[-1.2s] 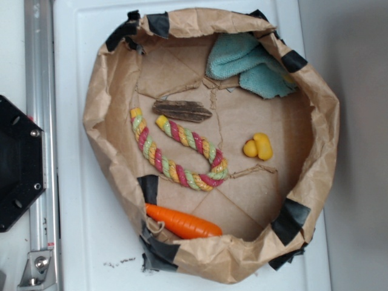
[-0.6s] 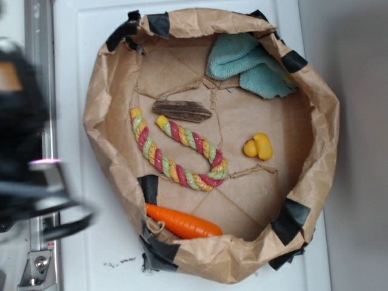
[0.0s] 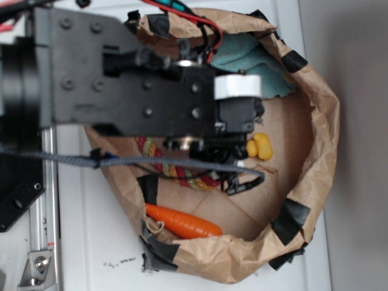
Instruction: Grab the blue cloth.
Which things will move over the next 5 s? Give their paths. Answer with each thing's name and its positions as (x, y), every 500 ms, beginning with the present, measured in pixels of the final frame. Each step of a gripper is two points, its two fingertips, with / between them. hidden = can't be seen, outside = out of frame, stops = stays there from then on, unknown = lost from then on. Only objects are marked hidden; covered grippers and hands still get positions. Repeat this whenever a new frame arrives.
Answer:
blue cloth: (250, 64) (250, 64) hidden hidden hidden (252, 79) (247, 97) (241, 115) (235, 120) (232, 117) (229, 110)
yellow rubber duck: (259, 146) (263, 145) (274, 144) (277, 137) (275, 131) stops
robot's right gripper: (212, 97)/(233, 156) (226, 74)/(249, 126) (254, 59)/(269, 109) (260, 65)/(269, 95) (260, 70)/(264, 85) (253, 73)/(257, 88) (230, 106)/(233, 123) (236, 128)/(236, 145) (243, 98)/(245, 130) (238, 100)/(242, 151) (235, 100)/(238, 135)

